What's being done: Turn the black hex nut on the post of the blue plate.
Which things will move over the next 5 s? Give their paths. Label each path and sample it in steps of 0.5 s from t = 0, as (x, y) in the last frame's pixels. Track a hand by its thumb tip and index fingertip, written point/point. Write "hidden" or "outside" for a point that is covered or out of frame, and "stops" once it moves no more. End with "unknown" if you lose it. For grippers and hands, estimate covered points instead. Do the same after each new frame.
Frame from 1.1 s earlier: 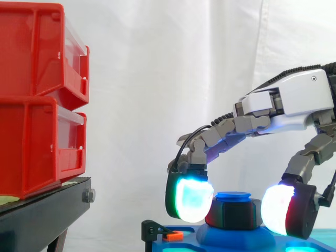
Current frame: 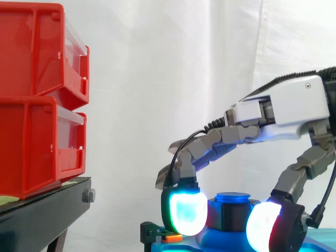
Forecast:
five-fingered robot hand: (256, 243)/(192, 227) (254, 243)/(187, 229) (258, 234)/(190, 229) (258, 232)/(194, 226) (258, 232)/(195, 224) (258, 218)/(193, 211) (264, 181)/(194, 184) (307, 81)/(225, 117) (334, 70)/(260, 95) (335, 106)/(277, 110) (335, 103)/(275, 107)

